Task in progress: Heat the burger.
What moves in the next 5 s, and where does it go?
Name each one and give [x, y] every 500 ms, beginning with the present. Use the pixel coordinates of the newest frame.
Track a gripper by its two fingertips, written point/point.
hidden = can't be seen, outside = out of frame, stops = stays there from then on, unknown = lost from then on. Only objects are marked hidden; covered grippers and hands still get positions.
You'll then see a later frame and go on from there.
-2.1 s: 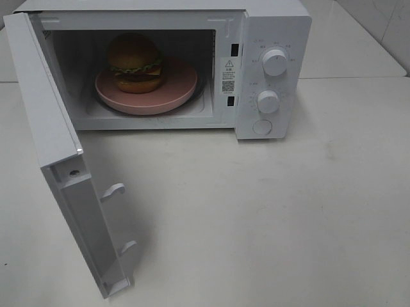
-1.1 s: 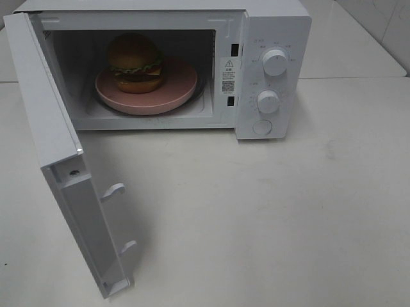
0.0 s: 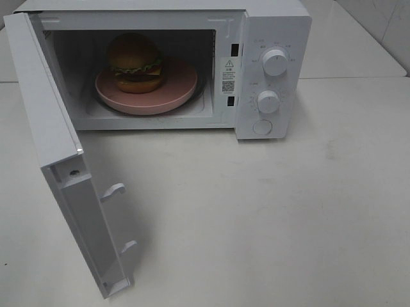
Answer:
white microwave door: [67, 152] [67, 152] [67, 152] [67, 152] [67, 152] [67, 152] [67, 152] [67, 152] [77, 146] [112, 117] [133, 92]
left gripper: outside outside outside outside outside outside outside outside [31, 104]/[35, 109] [71, 87]/[75, 91] [112, 77]/[116, 81]

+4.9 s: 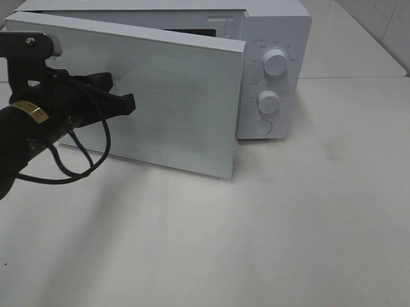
white microwave door: [133, 93] [133, 85] [133, 78] stops
left gripper: [106, 77]/[110, 81] [137, 77]/[141, 80] [165, 77]/[169, 79] [179, 74]/[183, 77] [193, 82]/[197, 85] [213, 158]/[218, 160] [138, 197]/[144, 195] [42, 173]/[48, 170] outside outside outside

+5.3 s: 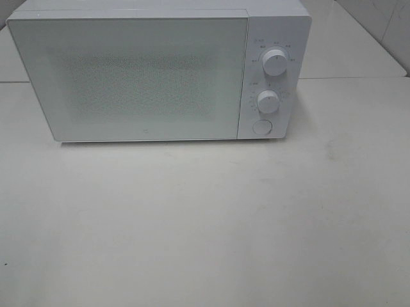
right gripper: outside outside outside outside outside outside outside outside [382, 72]/[386, 66] [342, 78]/[360, 72] [316, 84]/[370, 77]

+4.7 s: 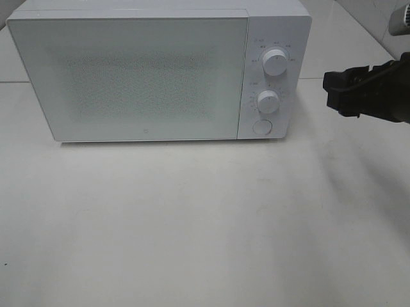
right gripper: [326, 81]/[349, 75] [309, 88]/[363, 82] [298, 99]/[351, 96] [291, 106]/[343, 104] [276, 104]/[325, 103] [261, 102]/[307, 102] [252, 101]/[295, 101] [249, 102]/[290, 102] [249, 103]/[289, 103] [247, 103]/[288, 103] [257, 101]/[280, 101]

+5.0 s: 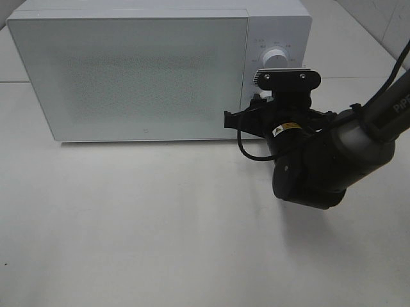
right gripper: [257, 101]/[280, 101] [257, 101]/[280, 101] [260, 95]/[278, 107] [265, 91]/[273, 112] [268, 91]/[267, 113] [271, 91]/[264, 112] [271, 91]/[264, 112] [263, 88]/[257, 118] [248, 92]/[250, 135] [237, 121]/[250, 154] [229, 159]/[236, 168]

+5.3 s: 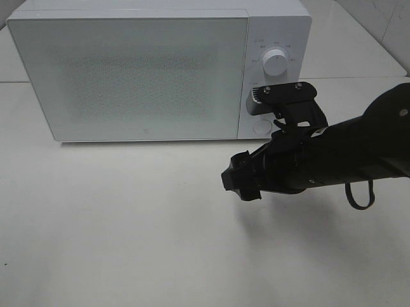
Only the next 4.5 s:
right gripper: [225, 181]/[228, 177] [271, 174]/[274, 168] [336, 207]/[338, 200] outside outside outside outside outside outside [402, 97]/[404, 90]

